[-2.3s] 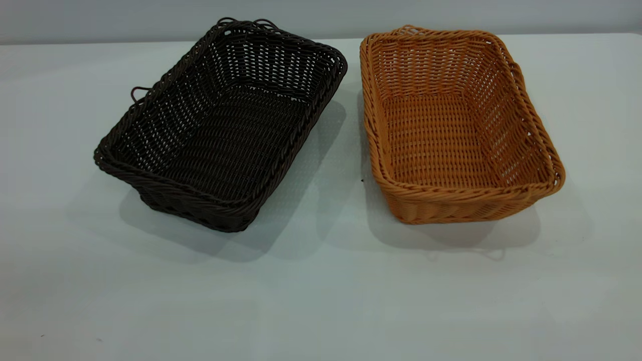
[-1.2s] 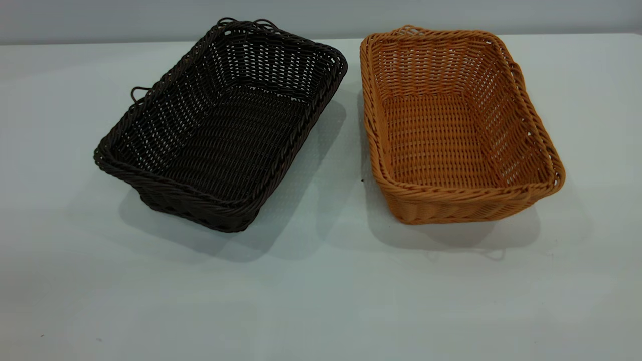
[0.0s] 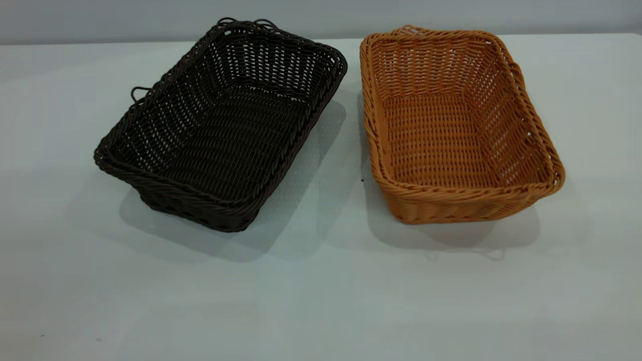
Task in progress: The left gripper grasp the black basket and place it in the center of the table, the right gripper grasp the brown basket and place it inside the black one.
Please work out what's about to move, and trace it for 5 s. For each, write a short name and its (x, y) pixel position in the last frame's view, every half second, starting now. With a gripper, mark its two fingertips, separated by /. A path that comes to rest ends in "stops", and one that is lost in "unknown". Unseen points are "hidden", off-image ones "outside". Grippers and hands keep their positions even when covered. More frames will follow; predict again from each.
black wicker basket: (223, 128) (223, 128) (223, 128) (223, 128) (223, 128) (223, 128) (223, 129) (232, 134) (252, 158) (272, 182) (280, 191)
brown wicker basket: (455, 125) (455, 125) (455, 125) (455, 125) (455, 125) (455, 125) (455, 125) (454, 120) (439, 72) (424, 25) (426, 5)
robot's left gripper: outside outside outside (38, 35)/(74, 24) (63, 32)/(97, 24) (139, 44)/(170, 44) (168, 103)/(197, 106) (188, 127)/(193, 128) (206, 131)/(209, 133) (286, 140)/(285, 145) (294, 146)/(293, 151)
robot's right gripper: outside outside (465, 123)/(509, 178) (397, 163)/(423, 213) (416, 191)/(432, 237) (423, 194)/(435, 235) (427, 194)/(438, 234) (444, 208)/(447, 215) (482, 87)/(485, 92) outside outside

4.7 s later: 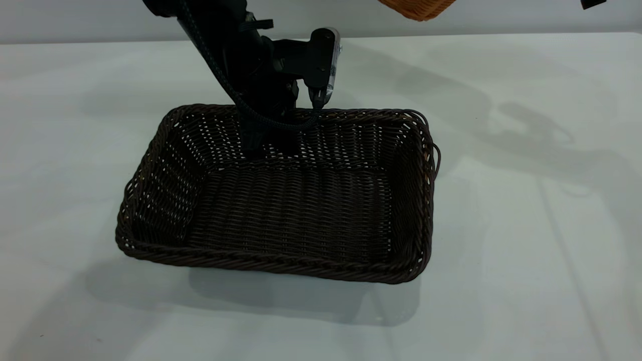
black wicker basket: (281, 193) (280, 190) (279, 187) (278, 185) (278, 185) (278, 184) (276, 182) (275, 180) (275, 178) stops
brown wicker basket: (417, 4) (432, 5) (447, 7) (443, 19) (361, 76) (281, 131) (247, 149) (252, 147) (263, 148) (274, 149) (278, 145)
robot's left gripper: (295, 146)/(294, 151) (293, 141)/(292, 152) (291, 31)/(291, 59) outside outside outside outside outside outside outside outside
robot's right gripper: outside outside outside (505, 26)/(509, 31) (418, 150)/(423, 154) (420, 151)/(425, 155) (396, 158)/(402, 161) (397, 152)/(403, 156) (407, 141)/(413, 145) (393, 137)/(416, 151) (370, 79)/(408, 109)

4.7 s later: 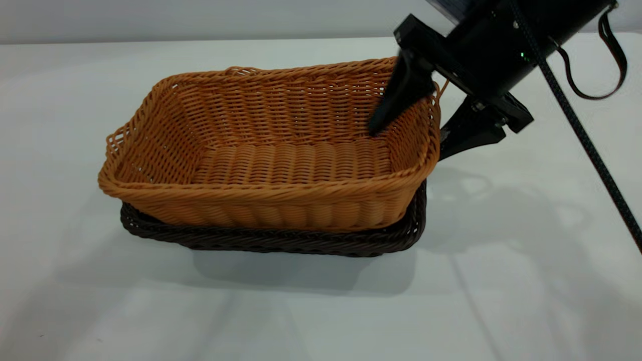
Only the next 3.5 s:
brown wicker basket: (278, 149) (278, 142) (278, 135) stops
robot's right gripper: (375, 131)/(412, 155) (406, 74)/(445, 92) outside outside outside outside outside outside

